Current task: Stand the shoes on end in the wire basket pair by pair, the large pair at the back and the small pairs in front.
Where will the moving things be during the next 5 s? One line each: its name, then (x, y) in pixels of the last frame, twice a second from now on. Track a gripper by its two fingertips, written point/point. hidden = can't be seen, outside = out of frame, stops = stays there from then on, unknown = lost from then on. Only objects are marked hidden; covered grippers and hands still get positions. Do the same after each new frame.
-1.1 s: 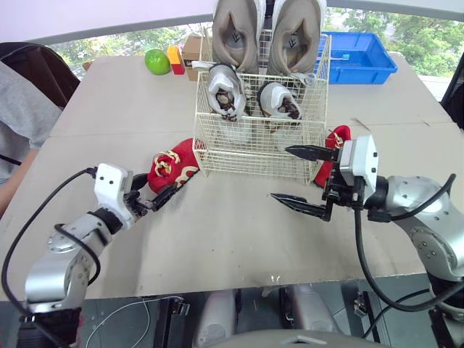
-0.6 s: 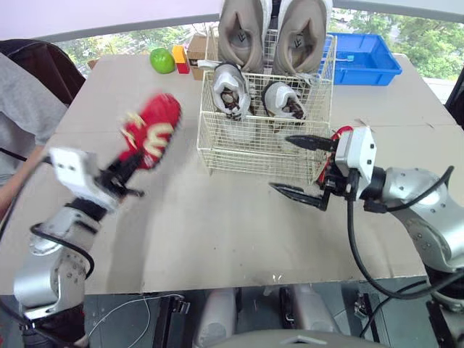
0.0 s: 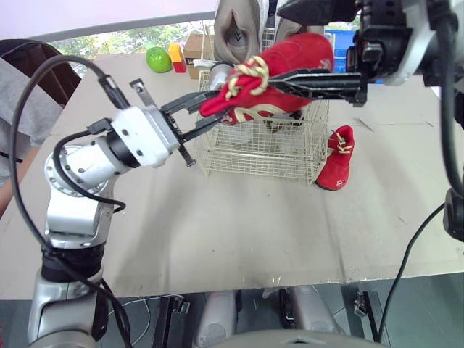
small red shoe: (270, 80) (276, 96) (283, 111) (273, 106) (255, 95) (231, 82) (208, 70) (219, 122) (231, 133) (234, 132) (223, 127)
left gripper: (223, 93)/(230, 108) (216, 81)/(233, 111) (209, 68)/(237, 113) (236, 89)/(251, 111) (248, 102)/(251, 106) (223, 92)/(226, 96) (199, 83)/(202, 87) (191, 121)/(199, 137) (171, 123)/(190, 149) (212, 116)/(229, 145) (209, 114)/(220, 130)
right gripper: (276, 12)/(267, 81) (283, 48)/(277, 88) (290, 83)/(287, 94) (281, 88)/(278, 93) (279, 94)/(273, 104) (293, 114)/(282, 136) (308, 134)/(291, 169) (310, 143)/(293, 178) (320, 148)/(302, 180) (326, 151)/(308, 182) (321, 151)/(303, 182)

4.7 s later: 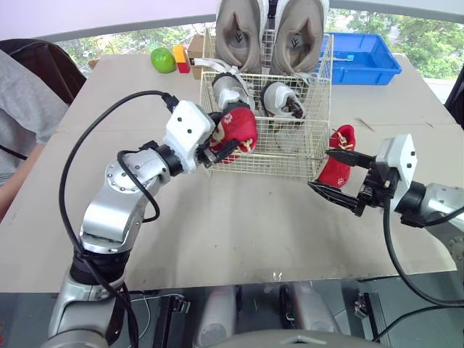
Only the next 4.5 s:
small red shoe: (233, 133) (216, 124) (216, 135) (215, 133) (216, 134) (215, 134) (210, 134) (212, 135) stops
small red shoe: (336, 157) (336, 157) (336, 157) (336, 157) (339, 155) (356, 143) (321, 100) (294, 116) (291, 137) (290, 139)
small white sneaker: (233, 106) (232, 102) (229, 104) stops
left gripper: (225, 114)/(240, 141) (199, 115)/(207, 123) (192, 127)/(204, 135) (174, 138)/(200, 144) (229, 174)/(248, 201) (246, 172)/(269, 207) (236, 173)/(257, 207) (221, 176)/(241, 207) (220, 173)/(241, 204) (216, 175)/(238, 203)
right gripper: (325, 152)/(307, 183) (318, 150)/(301, 181) (323, 152)/(304, 182) (344, 151)/(321, 175) (371, 140)/(352, 153) (376, 133)/(366, 140) (335, 96)/(328, 100) (310, 119)/(300, 128) (308, 142)/(286, 163) (312, 124)/(287, 158)

